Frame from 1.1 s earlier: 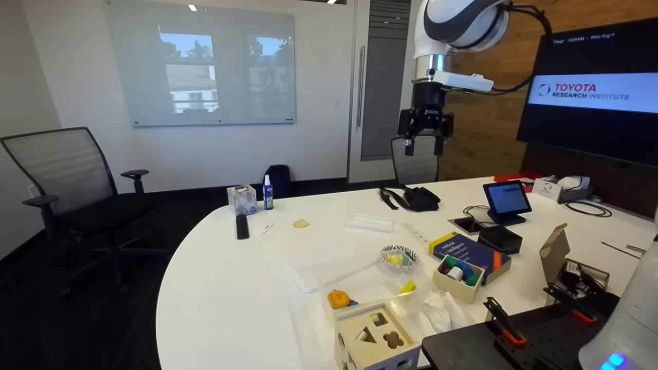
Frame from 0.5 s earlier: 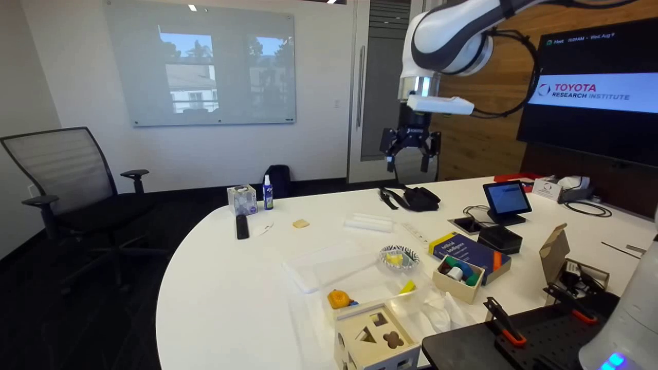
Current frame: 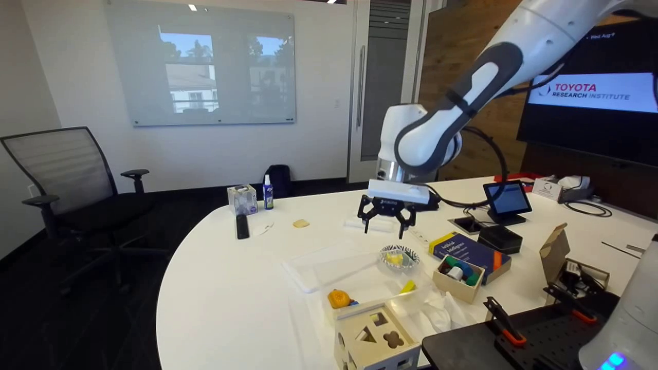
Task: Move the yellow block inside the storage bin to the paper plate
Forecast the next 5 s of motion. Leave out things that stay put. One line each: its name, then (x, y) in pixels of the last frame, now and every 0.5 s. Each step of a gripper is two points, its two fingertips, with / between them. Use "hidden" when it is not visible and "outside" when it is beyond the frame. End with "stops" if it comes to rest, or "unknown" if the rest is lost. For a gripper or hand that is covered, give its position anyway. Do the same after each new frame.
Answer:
yellow block: (408, 287) (408, 287) (408, 287) hidden hidden hidden (392, 277) (391, 235) (394, 240) (397, 248) (400, 259)
robot gripper: (365, 233)/(400, 238) (374, 260)/(402, 271) (387, 274)/(403, 287) (398, 287)/(410, 300) (394, 286)/(405, 296) (391, 284)/(400, 293) (389, 273)/(396, 279) (389, 232)/(396, 236) (391, 237)/(398, 241) (394, 245)/(401, 249) (389, 242)/(398, 250)

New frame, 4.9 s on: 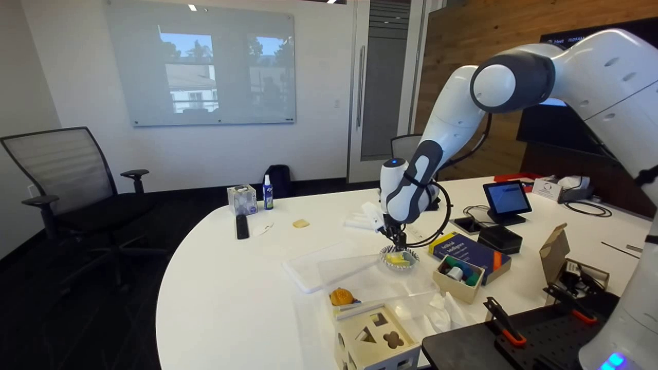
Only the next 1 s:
robot gripper: (391, 246)/(400, 253) (378, 216)/(390, 232) (376, 199)/(396, 213)

